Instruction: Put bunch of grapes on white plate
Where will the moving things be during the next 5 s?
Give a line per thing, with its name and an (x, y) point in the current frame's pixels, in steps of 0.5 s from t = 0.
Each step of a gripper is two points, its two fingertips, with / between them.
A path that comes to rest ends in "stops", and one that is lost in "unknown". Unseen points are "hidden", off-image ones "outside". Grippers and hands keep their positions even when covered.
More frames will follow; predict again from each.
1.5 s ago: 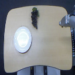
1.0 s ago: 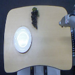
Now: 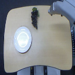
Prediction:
bunch of dark grapes: (35, 18) (35, 18) (35, 18) (35, 18) (35, 18) (35, 18) (35, 18) (35, 18) (35, 18) (35, 18) (35, 19)
robot gripper: (52, 15)/(62, 16) (45, 12)/(55, 13) (38, 9)/(48, 9) (32, 11)/(42, 11) (31, 16)/(41, 16) (31, 19)/(40, 19) (31, 20)/(40, 20) (31, 19)/(39, 20) (32, 19)/(38, 19) (33, 19)/(36, 19) (34, 18)/(36, 19)

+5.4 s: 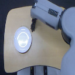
bunch of dark grapes: (35, 20) (35, 21) (34, 25) (31, 31) (26, 34) (20, 36) (19, 37) (20, 37) (22, 37) stops
robot gripper: (34, 19)/(36, 19) (35, 19)/(37, 19) (33, 23)/(35, 23) (30, 29)/(32, 29) (25, 32)/(27, 32) (19, 34)/(22, 34) (18, 35)/(21, 35) (19, 35)/(22, 35) (18, 35)/(24, 35) (19, 33)/(27, 33) (20, 31)/(29, 31)

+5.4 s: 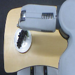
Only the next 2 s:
robot gripper: (21, 29)/(32, 30) (27, 24)/(37, 25) (35, 22)/(45, 23) (44, 23)/(54, 24) (52, 25)/(62, 26)

